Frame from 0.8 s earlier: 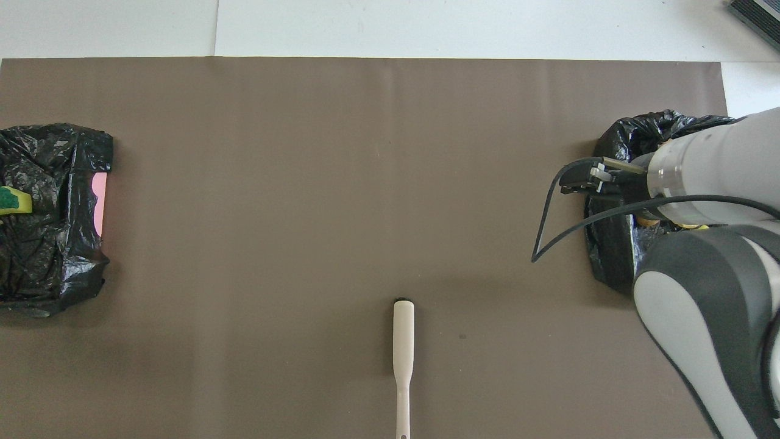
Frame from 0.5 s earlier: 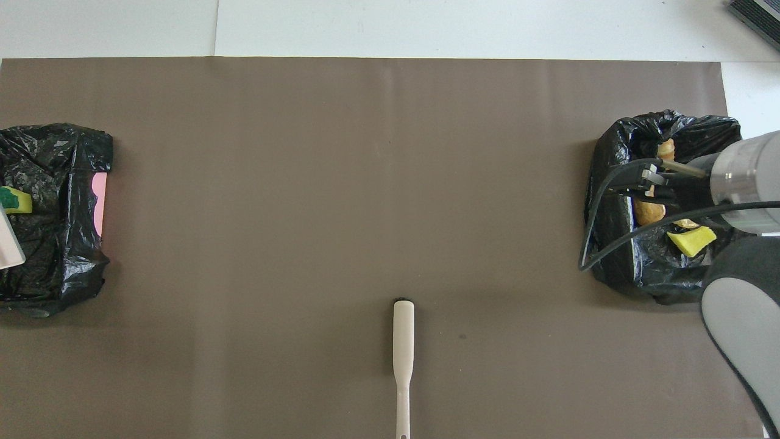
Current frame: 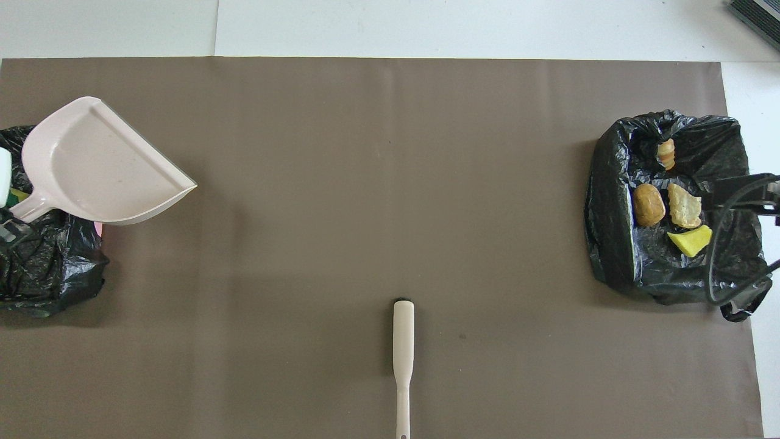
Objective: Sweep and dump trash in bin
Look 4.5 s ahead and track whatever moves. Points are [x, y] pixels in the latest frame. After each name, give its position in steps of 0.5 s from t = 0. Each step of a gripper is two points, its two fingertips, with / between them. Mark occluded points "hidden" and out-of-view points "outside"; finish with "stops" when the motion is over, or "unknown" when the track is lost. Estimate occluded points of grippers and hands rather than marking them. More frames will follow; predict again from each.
pale pink dustpan: [97, 167] [233, 156] [321, 157] [379, 152] [397, 150] stops
robot's left gripper: [20, 229]/[3, 215] [194, 218]/[177, 210] [327, 212]/[310, 210] [392, 203]/[376, 203] [405, 196]/[390, 197] [410, 192]/[367, 192] [338, 193]/[285, 189] [205, 218]/[142, 202] [89, 226]/[15, 209] [66, 228]/outside
robot's right gripper: [776, 216]/[708, 202] outside/[715, 225] outside/[714, 224] outside/[719, 218] [779, 219]/[708, 219] stops

